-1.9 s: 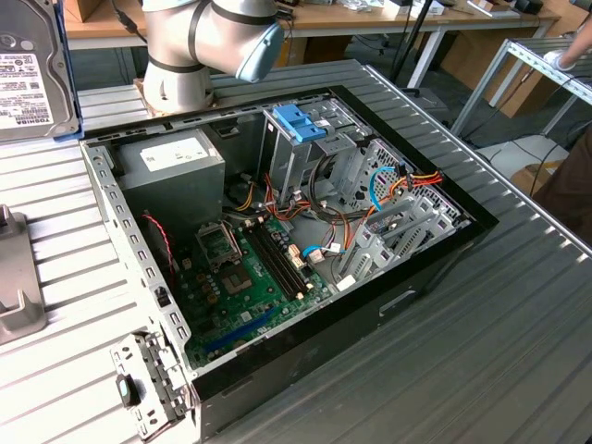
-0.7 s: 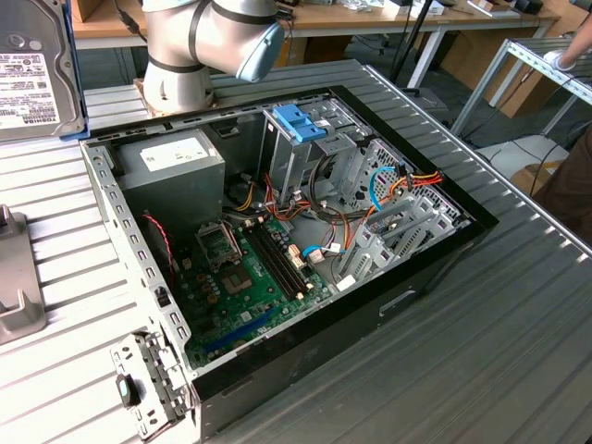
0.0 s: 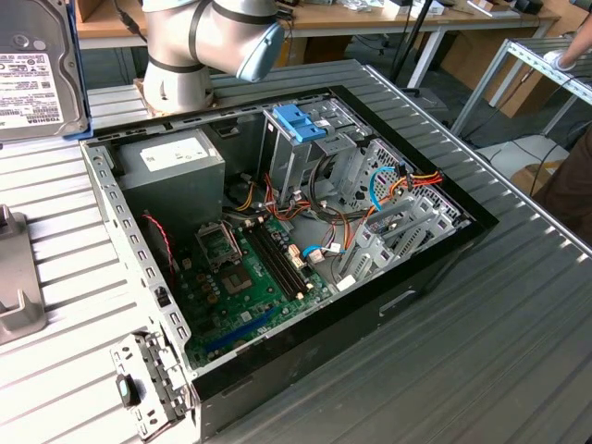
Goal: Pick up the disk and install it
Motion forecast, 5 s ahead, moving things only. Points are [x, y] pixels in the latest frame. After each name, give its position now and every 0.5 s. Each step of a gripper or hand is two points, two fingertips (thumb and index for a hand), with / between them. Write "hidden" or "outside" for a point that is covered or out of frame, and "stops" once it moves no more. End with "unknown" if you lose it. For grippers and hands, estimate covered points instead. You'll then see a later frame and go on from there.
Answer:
hard disk in blue caddy: [14, 61] [15, 61] [16, 61] [18, 61] [20, 62] [22, 62] [24, 63] [26, 64] stops

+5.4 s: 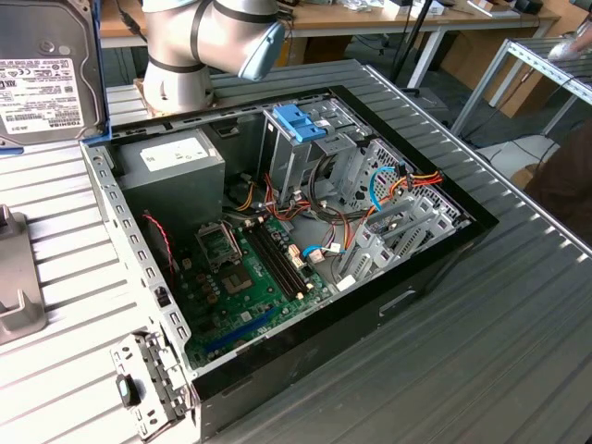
hard disk in blue caddy: [30, 66] [31, 66] [32, 67] [34, 68] [36, 68] [37, 69] [38, 70] [39, 71] [42, 73] [47, 75] [48, 76]
white-gloved human hand: [559, 60]/[549, 55] [577, 48]/[569, 44] [585, 43]/[577, 39] [585, 43]/[577, 39] [585, 43]/[577, 39] [585, 43]/[577, 39] [585, 43]/[577, 39] [585, 43]/[577, 39] [585, 43]/[577, 39] outside outside
gripper: outside outside outside outside outside outside outside outside outside/[0, 59] [1, 40]/[8, 62] [3, 41]/[9, 63]

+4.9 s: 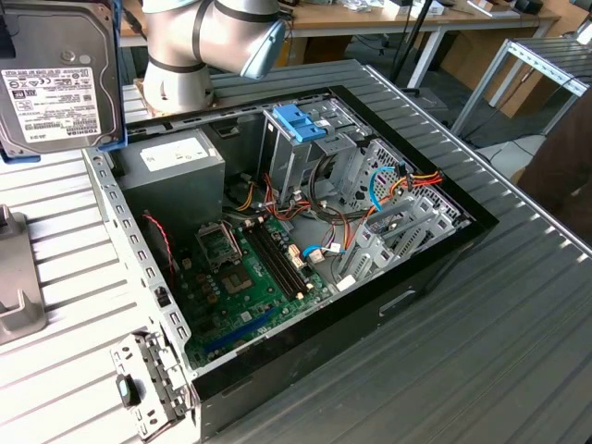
hard disk in blue caddy: [47, 76] [49, 77] [50, 78] [51, 79] [52, 80] [53, 81] [55, 82] [56, 83] stops
gripper: [2, 41]/[9, 63] [4, 42]/[10, 64] [5, 43]/[12, 65] [6, 44]/[13, 66] [7, 45]/[14, 67] [9, 46]/[15, 68] [10, 47]/[17, 70] [11, 49]/[18, 71] [12, 50]/[19, 73] stops

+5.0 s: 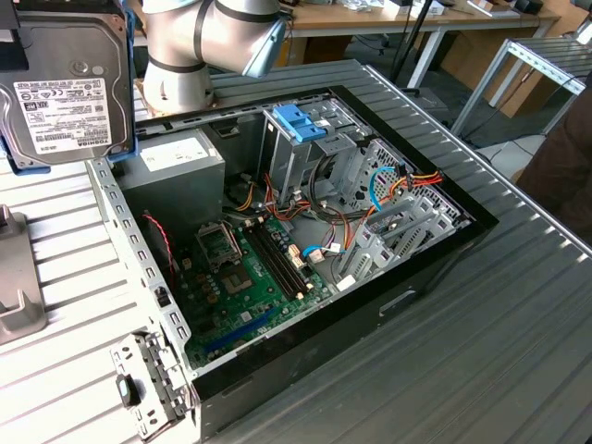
hard disk in blue caddy: [59, 86] [60, 88] [61, 89] [62, 90] [64, 91] [64, 92] [65, 94] [66, 95] [67, 96] stops
gripper: [15, 52]/[22, 75] [16, 54]/[23, 77] [17, 55]/[25, 78] [19, 56]/[26, 79] [20, 57]/[27, 81] [21, 59]/[29, 82] [22, 60]/[30, 83] [24, 61]/[31, 85] [25, 62]/[32, 86] stops

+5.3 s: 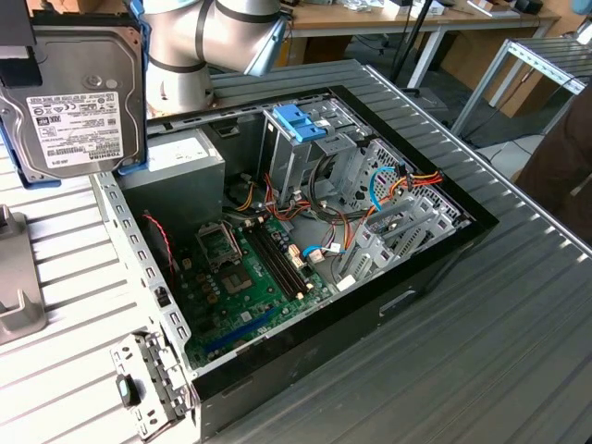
hard disk in blue caddy: [70, 99] [72, 100] [73, 102] [75, 104] [76, 106] [77, 108] [80, 111] [81, 112] [82, 114] stops
gripper: [28, 66]/[36, 90] [30, 67]/[38, 91] [31, 69]/[39, 93] [32, 71]/[40, 95] [34, 73]/[42, 98] [35, 76]/[44, 101] [37, 79]/[46, 104] [38, 81]/[47, 106] [40, 82]/[48, 108] [41, 84]/[50, 110] [42, 86]/[51, 112]

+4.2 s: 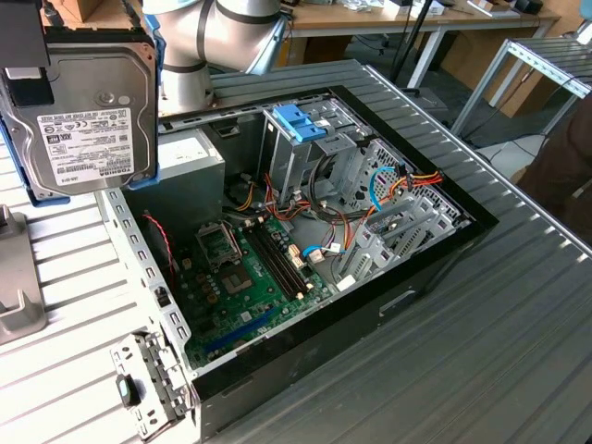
hard disk in blue caddy: [82, 115] [84, 117] [85, 118] [87, 121] [88, 123] [89, 126] [90, 127] [92, 130] [94, 133] stops
gripper: [40, 83]/[49, 109] [41, 85]/[50, 111] [43, 87]/[52, 113] [45, 90]/[54, 116] [46, 92]/[55, 118] [48, 94]/[57, 121] [49, 96]/[59, 123] [51, 98]/[60, 126] [52, 101]/[62, 129] [54, 104]/[64, 132] [55, 106]/[65, 134]

